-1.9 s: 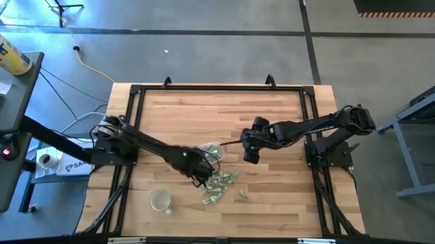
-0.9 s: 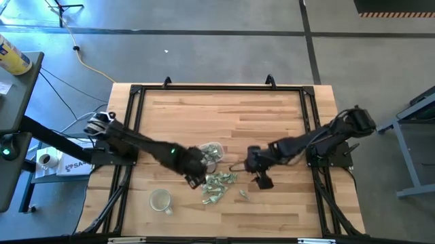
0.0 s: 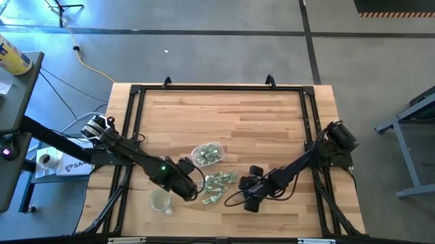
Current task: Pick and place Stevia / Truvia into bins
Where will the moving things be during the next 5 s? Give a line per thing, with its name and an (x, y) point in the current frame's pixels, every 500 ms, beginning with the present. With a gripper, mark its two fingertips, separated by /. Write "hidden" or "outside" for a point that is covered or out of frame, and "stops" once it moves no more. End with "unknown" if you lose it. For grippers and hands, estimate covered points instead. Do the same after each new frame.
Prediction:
robot's left gripper: (182, 176)/(186, 182) (172, 173)/(176, 177) (176, 169)/(177, 170) (175, 163)/(177, 164) (179, 161)/(181, 162) (198, 174)/(200, 176) (205, 180)/(206, 190) (207, 180)/(206, 186) (208, 181)/(206, 189) (208, 182)/(206, 188) (210, 179)/(210, 180)
robot's right gripper: (243, 193)/(245, 187) (239, 168)/(239, 168) (216, 154)/(216, 152) (210, 151)/(210, 146) (217, 149)/(217, 149) (236, 155)/(236, 149) (259, 173)/(262, 162) (258, 171)/(262, 159) (257, 166)/(261, 155) (257, 161)/(261, 150) (258, 155)/(262, 144)

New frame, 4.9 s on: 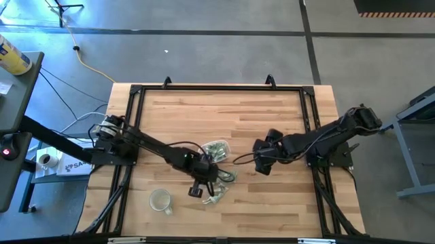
green sweetener packet: (234, 177) (234, 177) (234, 177) (234, 177) (234, 177) (234, 177) (234, 177) hidden hidden (217, 152) (217, 152)
robot's left gripper: (209, 181)/(209, 182) (212, 150)/(212, 152) (202, 162)/(207, 170) (201, 174)/(208, 178) (198, 174)/(198, 174) (212, 150)/(213, 152) (200, 154)/(209, 165) (194, 179)/(198, 183) (193, 176)/(196, 180) (195, 175)/(198, 179) (213, 174)/(217, 181)
robot's right gripper: (258, 156)/(263, 145) (256, 149)/(259, 138) (248, 153)/(249, 141) (248, 152)/(251, 141) (251, 155)/(254, 144) (251, 162)/(252, 150) (241, 184)/(238, 172) (237, 179)/(236, 174) (233, 172)/(233, 172) (225, 156)/(225, 148) (249, 166)/(249, 155)

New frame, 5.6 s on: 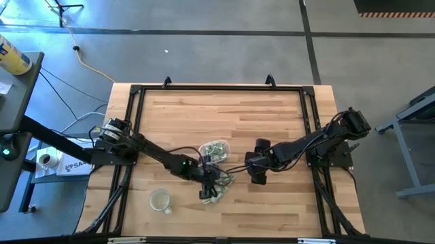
robot's left gripper: (216, 176)/(217, 183) (215, 176)/(215, 179) (215, 168)/(215, 168) (226, 147)/(226, 147) (221, 148)/(221, 149) (223, 139)/(224, 143) (214, 156)/(216, 163) (207, 172)/(210, 179) (202, 181)/(205, 188) (200, 192)/(204, 198) (202, 187)/(206, 192)
robot's right gripper: (252, 168)/(253, 157) (251, 165)/(253, 154) (250, 164)/(252, 153) (251, 165)/(252, 154) (250, 162)/(251, 151) (246, 170)/(245, 158) (236, 182)/(234, 172) (235, 185)/(233, 176) (233, 183)/(233, 182) (222, 152)/(222, 149) (237, 158)/(236, 150)

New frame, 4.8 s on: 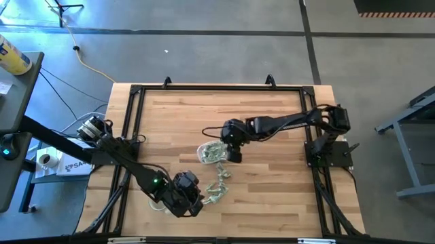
clear plastic tub: (213, 151) (213, 151) (213, 151) (213, 151) (213, 151) (213, 151) (212, 151) (207, 148) stops
robot's left gripper: (201, 192)/(205, 197) (208, 183)/(213, 188) (206, 180)/(213, 187) (203, 181)/(205, 183) (198, 170)/(198, 170) (214, 151)/(214, 151) (217, 153)/(217, 154) (211, 147)/(212, 148) (201, 138)/(204, 142) (195, 144)/(198, 148) (193, 172)/(196, 176)
robot's right gripper: (225, 149)/(225, 143) (243, 166)/(242, 158) (244, 166)/(244, 158) (245, 163)/(246, 156) (248, 160)/(249, 152) (247, 160)/(247, 153) (250, 165)/(251, 158) (241, 158)/(242, 152) (236, 156)/(237, 149) (234, 163)/(234, 156) (234, 180)/(232, 172)

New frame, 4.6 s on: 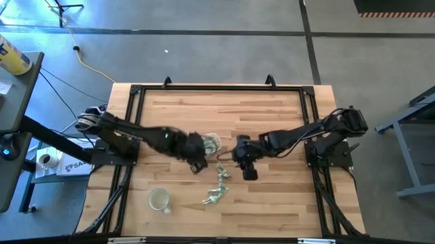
robot's left gripper: (195, 152)/(198, 156) (191, 176)/(194, 180) (187, 183)/(190, 187) (187, 182)/(191, 185) (184, 174)/(188, 177) (187, 168)/(191, 171) (215, 168)/(214, 173) (222, 161)/(220, 169) (221, 166)/(219, 173) (222, 161)/(222, 161) (205, 148)/(205, 148)
robot's right gripper: (235, 167)/(234, 160) (233, 178)/(230, 169) (231, 180)/(229, 174) (225, 172)/(225, 172) (211, 145)/(211, 144) (215, 147)/(215, 139) (254, 154)/(253, 144) (257, 155)/(259, 143) (257, 148)/(260, 136) (257, 143)/(260, 132) (257, 144)/(261, 132)

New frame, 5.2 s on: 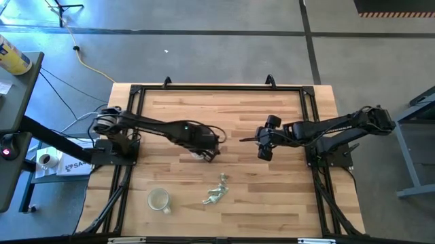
green sweetener packet: (223, 179) hidden hidden hidden hidden hidden hidden (207, 146) stops
robot's left gripper: (202, 148)/(202, 148) (198, 147)/(200, 147) (197, 143)/(204, 149) (192, 162)/(198, 169) (183, 181)/(188, 186) (184, 184)/(188, 189) (184, 183)/(188, 188) (184, 181)/(189, 186) (208, 185)/(209, 193) (209, 186)/(208, 198) (212, 187)/(212, 192)
robot's right gripper: (256, 143)/(259, 132) (251, 154)/(252, 142) (237, 178)/(235, 167) (229, 185)/(222, 175) (226, 184)/(219, 174) (224, 175)/(223, 174) (213, 149)/(213, 148) (220, 154)/(220, 146) (256, 174)/(255, 165) (262, 184)/(263, 173) (258, 180)/(260, 169)

